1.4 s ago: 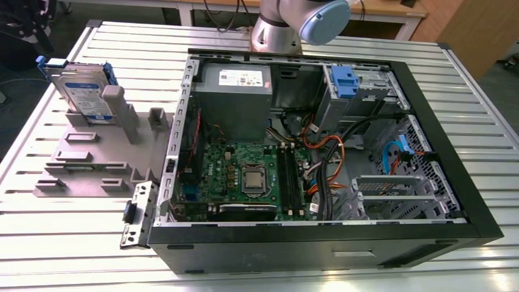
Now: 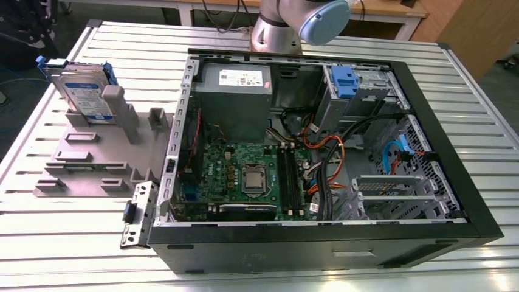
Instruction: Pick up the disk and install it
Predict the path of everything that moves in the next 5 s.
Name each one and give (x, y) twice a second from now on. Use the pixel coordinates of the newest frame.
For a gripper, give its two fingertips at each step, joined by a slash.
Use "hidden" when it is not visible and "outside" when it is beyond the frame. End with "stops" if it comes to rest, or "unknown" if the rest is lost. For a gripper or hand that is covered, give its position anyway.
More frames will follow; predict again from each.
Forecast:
gripper: (56, 59)/(56, 59) (55, 58)/(55, 59) (54, 58)/(53, 58) (59, 57)/(52, 64) (62, 55)/(51, 69) (64, 59)/(53, 73) (66, 63)/(55, 77) (68, 67)/(58, 81) (70, 70)/(61, 84) stops

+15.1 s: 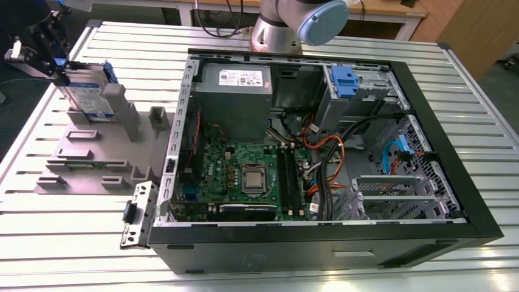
gripper: (71, 76)/(65, 87) (71, 76)/(65, 86) (70, 74)/(64, 84) (69, 73)/(63, 83) (68, 72)/(62, 82) (68, 71)/(62, 81) (67, 70)/(61, 80) (67, 70)/(61, 80) stops

